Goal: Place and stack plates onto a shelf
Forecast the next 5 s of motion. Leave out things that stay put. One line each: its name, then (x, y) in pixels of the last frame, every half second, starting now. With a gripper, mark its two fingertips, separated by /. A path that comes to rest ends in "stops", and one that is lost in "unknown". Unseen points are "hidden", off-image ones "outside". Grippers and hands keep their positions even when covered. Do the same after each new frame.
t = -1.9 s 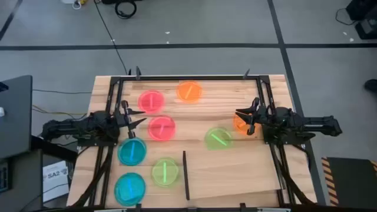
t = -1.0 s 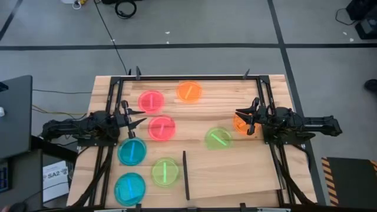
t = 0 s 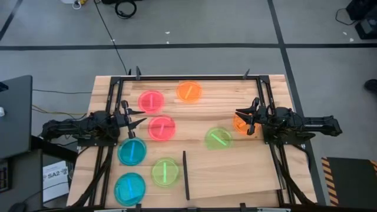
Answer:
robot's right gripper: (235, 112)/(235, 110) (235, 112)/(235, 110) (235, 112)/(235, 110) (235, 112)/(236, 108) (234, 114)/(236, 107) (242, 101)/(244, 95) (250, 91)/(254, 87) (248, 100)/(254, 97) (246, 104)/(251, 101) (246, 108)/(250, 104) (246, 112)/(250, 108)

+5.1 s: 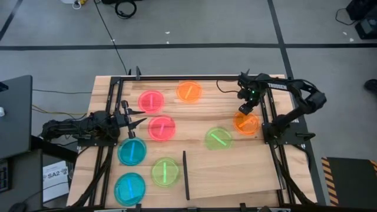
orange plastic plate: (246, 122) (246, 122) (245, 123) (243, 122) (242, 120) (236, 111) (232, 102) (232, 95) (232, 93) (226, 101) (236, 117)
robot's right gripper: (247, 113)/(251, 108) (246, 114)/(249, 111) (247, 115)/(249, 112) (248, 114)/(248, 113) (248, 114)/(248, 114) (243, 103)/(243, 103) (240, 93)/(240, 93) (239, 85)/(239, 85) (241, 84)/(241, 84) (236, 92)/(236, 92) (247, 107)/(247, 107)

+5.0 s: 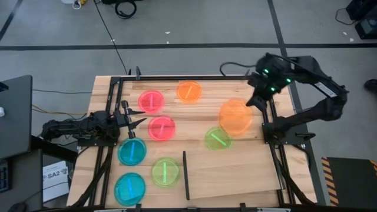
orange plastic plate: (236, 117) (244, 149) (250, 164) (252, 168) (252, 171) stops
robot's left gripper: (146, 112)/(147, 118) (146, 112)/(147, 118) (146, 112)/(147, 118) (146, 112)/(147, 118) (146, 112)/(147, 118) (146, 112)/(147, 118) (145, 112)/(147, 117) (143, 109)/(145, 115) (141, 104)/(143, 109) (146, 101)/(148, 106) (159, 90)/(163, 95)
robot's right gripper: (247, 107)/(247, 107) (254, 137)/(254, 137) (260, 151)/(260, 151) (258, 155)/(258, 155) (260, 157)/(260, 156) (259, 157)/(260, 154) (259, 157)/(259, 153) (249, 138)/(249, 133) (239, 119)/(240, 114) (237, 111)/(238, 106) (237, 107)/(239, 103)

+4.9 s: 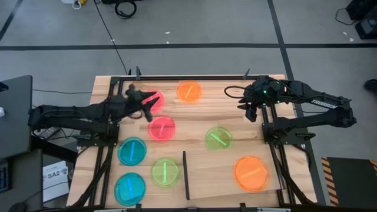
robot's left gripper: (157, 92)/(160, 97) (157, 99)/(160, 103) (145, 109)/(146, 114) (146, 112)/(147, 117) (145, 109)/(146, 114) (146, 108)/(147, 113) (146, 109)/(147, 114) (146, 110)/(147, 114) (147, 112)/(147, 113) (147, 112)/(147, 112) (156, 105)/(156, 105)

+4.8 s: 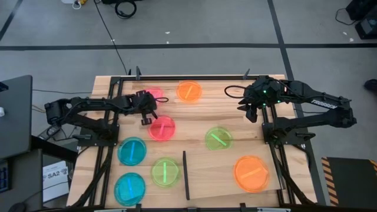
pink plastic plate: (151, 97) (168, 110) (185, 122) (202, 134) (204, 147) (206, 160) (207, 170) (207, 170) (207, 172) stops
robot's left gripper: (152, 107)/(152, 107) (165, 103)/(165, 104) (178, 119)/(178, 119) (192, 148)/(192, 148) (198, 171)/(198, 171) (194, 180)/(194, 180) (193, 180)/(193, 180) (195, 180)/(195, 181) (196, 178)/(194, 182) (196, 178)/(194, 183) (196, 174)/(194, 179)

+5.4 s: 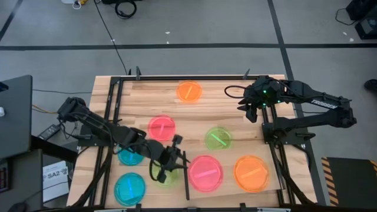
robot's left gripper: (190, 161)/(188, 166) (187, 130)/(186, 135) (182, 96)/(183, 100) (169, 77)/(172, 79) (167, 80)/(170, 82) (171, 86)/(173, 88) (172, 86)/(175, 87) (174, 90)/(177, 91) stops

